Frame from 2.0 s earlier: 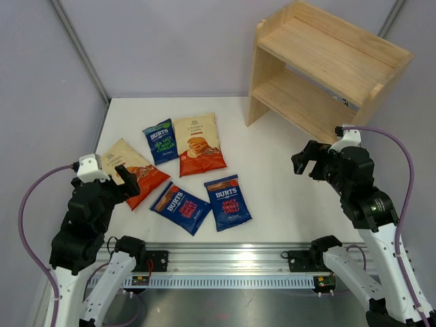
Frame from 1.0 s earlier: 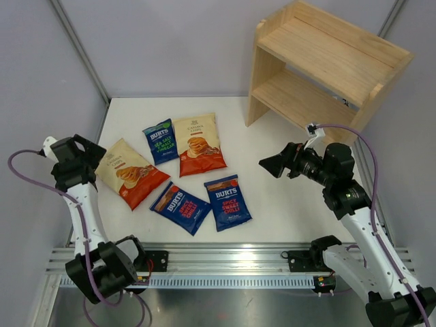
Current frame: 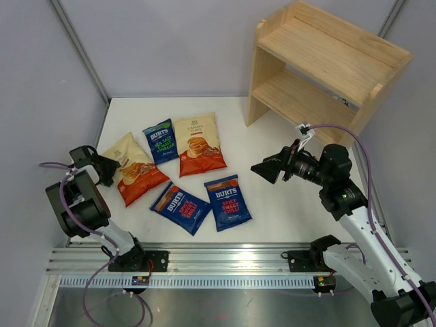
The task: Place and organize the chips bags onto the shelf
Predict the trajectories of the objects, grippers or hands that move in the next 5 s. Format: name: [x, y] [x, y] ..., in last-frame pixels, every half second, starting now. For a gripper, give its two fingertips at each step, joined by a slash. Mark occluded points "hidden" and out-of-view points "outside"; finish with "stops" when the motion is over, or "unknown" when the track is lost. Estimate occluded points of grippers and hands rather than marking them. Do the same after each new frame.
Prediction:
cream and red cassava chips bag: [134, 169] [129, 165] [141, 150] [188, 138] [213, 138] [222, 141] [227, 146] [232, 151] [229, 151] [222, 143] [212, 126]
robot's left gripper: [115, 177]/[119, 166] [116, 162]/[116, 162] [134, 140]/[134, 140] [184, 126]/[184, 126] [204, 129]/[204, 129] [201, 123]/[203, 115] [202, 117]/[214, 127] [214, 137]/[218, 154] [220, 146]/[220, 159] [220, 152]/[220, 152] [209, 131]/[209, 131]
robot's right gripper: [252, 167]/[263, 160] [244, 160]/[253, 157] [213, 169]/[220, 168] [203, 177]/[210, 171] [214, 175]/[220, 165] [222, 172]/[225, 167] [234, 177]/[236, 171] [238, 190]/[237, 181] [237, 188]/[237, 178] [236, 189]/[235, 179] [242, 175]/[244, 164]

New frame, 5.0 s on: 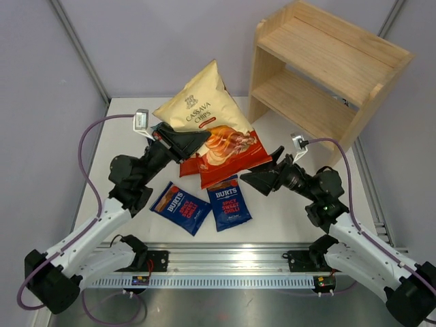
cream and red cassava chips bag: [212, 126] [232, 124] [234, 127] [248, 126] [277, 118] [298, 98] [292, 86] [286, 81] [285, 84] [285, 87] [284, 89]
robot's left gripper: [209, 131]/[209, 131] [229, 126]/[229, 126] [222, 126]/[222, 126] [179, 102]/[190, 97] [148, 138]/[169, 137] [146, 173]/[168, 174] [144, 174]/[166, 176] [144, 174]/[167, 176] [144, 174]/[167, 175] [154, 166]/[175, 163] [168, 150]/[185, 142]
robot's right gripper: [242, 175]/[244, 164] [248, 160]/[247, 155] [246, 162]/[246, 160] [250, 157]/[251, 157] [270, 147]/[271, 150] [286, 114]/[286, 118] [278, 96]/[278, 102] [273, 91]/[273, 100] [271, 95]/[274, 117] [270, 102]/[276, 123] [255, 124]/[270, 130]

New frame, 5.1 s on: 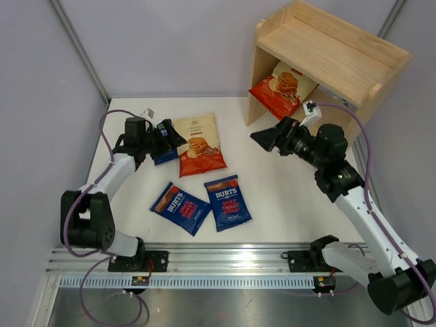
cream and red cassava chips bag: [198, 144] [198, 144] [200, 144] [206, 138] [216, 123] [237, 128] [252, 136] [264, 140] [284, 139] [304, 130] [314, 116]
robot's left gripper: [169, 150]/[186, 141] [176, 151]/[189, 142] [185, 160]/[194, 155] [198, 154]/[198, 154] [202, 137]/[202, 137] [224, 151]/[224, 151] [235, 155]/[235, 155] [242, 157]/[244, 157] [236, 155]/[247, 159] [207, 159]/[226, 166] [186, 174]/[204, 187]
robot's right gripper: [253, 134]/[267, 137] [256, 173]/[263, 161] [253, 173]/[261, 163] [253, 171]/[263, 166] [245, 177]/[253, 181] [235, 176]/[242, 176] [244, 168]/[249, 168] [256, 170]/[257, 171] [275, 167]/[276, 168] [287, 156]/[289, 158] [300, 134]/[302, 137]

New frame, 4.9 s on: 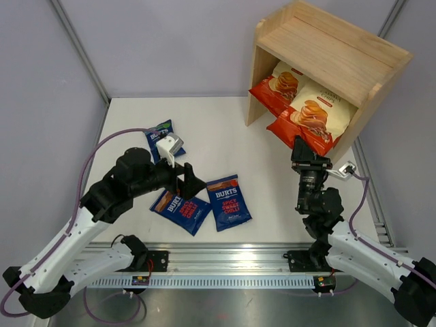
cream and red cassava chips bag: [313, 117] [319, 114] [320, 114] [323, 114] stops
blue Burts sweet chilli bag: [181, 208] [181, 208] [181, 208] [181, 208] [181, 208] [181, 208] [181, 208] [181, 208] [183, 208] [186, 206] [183, 194]
robot's left gripper: [187, 170]/[206, 183] [181, 185]/[199, 199] [180, 187]/[198, 202] [180, 188]/[198, 202] [180, 188]/[198, 202] [179, 186]/[198, 199] [154, 187]/[177, 179] [149, 214]/[165, 200] [164, 212]/[168, 208] [167, 203]/[167, 203] [171, 187]/[171, 187]
robot's right gripper: [299, 136]/[301, 139] [309, 131]/[311, 135] [309, 131]/[311, 135] [314, 131]/[315, 136] [316, 129]/[317, 137] [318, 129]/[320, 148] [301, 134]/[314, 152] [270, 166]/[289, 171] [258, 173]/[269, 175] [253, 176]/[261, 180] [231, 195]/[240, 196]

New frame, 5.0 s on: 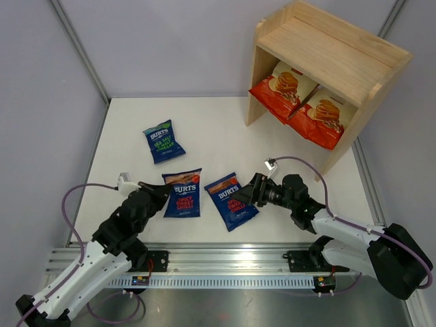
blue Burts sweet chilli bag: [183, 193] [197, 176] [204, 179] [207, 183] [202, 173] [213, 164] [228, 155] [232, 155] [257, 102] [289, 45] [306, 26]
robot's left gripper: [171, 185]/[171, 185] [183, 166]/[183, 166] [189, 165]/[191, 161] [205, 173]/[212, 191] [209, 184]/[209, 187] [215, 159]/[215, 160] [235, 161]/[235, 161] [238, 161]/[238, 162] [188, 152]/[203, 150] [164, 167]/[184, 168] [161, 175]/[181, 177]
robot's right gripper: [230, 195]/[239, 196] [217, 196]/[224, 190] [209, 185]/[210, 184] [217, 191]/[217, 190] [222, 195]/[225, 186] [225, 190]/[225, 182] [238, 172]/[239, 168] [245, 170]/[245, 170] [260, 133]/[261, 134] [284, 57]/[286, 60] [299, 37]/[300, 40]

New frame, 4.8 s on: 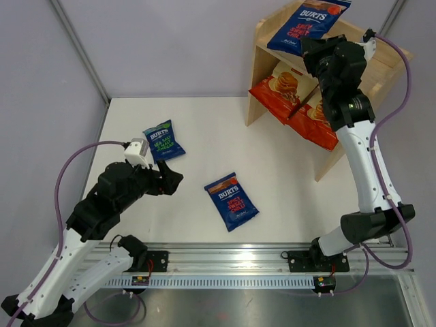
blue Burts sweet chilli bag: [309, 24] [298, 29] [294, 34] [293, 34] stops
blue Burts sweet chilli bag: [232, 202] [232, 202] [232, 202] [232, 202] [232, 202] [232, 202] [232, 202] [232, 202] [232, 201] [232, 201] [227, 190]
robot's left gripper: [162, 173]/[182, 175] [161, 178]/[181, 180] [161, 179]/[182, 181] [163, 180]/[182, 183] [165, 182]/[183, 185] [165, 182]/[185, 186] [180, 197]/[198, 193] [196, 200]/[211, 193] [209, 196]/[222, 189] [215, 190]/[215, 190] [211, 178]/[211, 178]
robot's right gripper: [303, 40]/[304, 43] [294, 40]/[295, 43] [291, 34]/[298, 50] [294, 46]/[299, 52] [292, 43]/[295, 46] [293, 37]/[305, 50] [302, 43]/[325, 58] [285, 105]/[296, 106] [296, 133]/[313, 138] [283, 149]/[297, 153] [260, 174]/[267, 180]

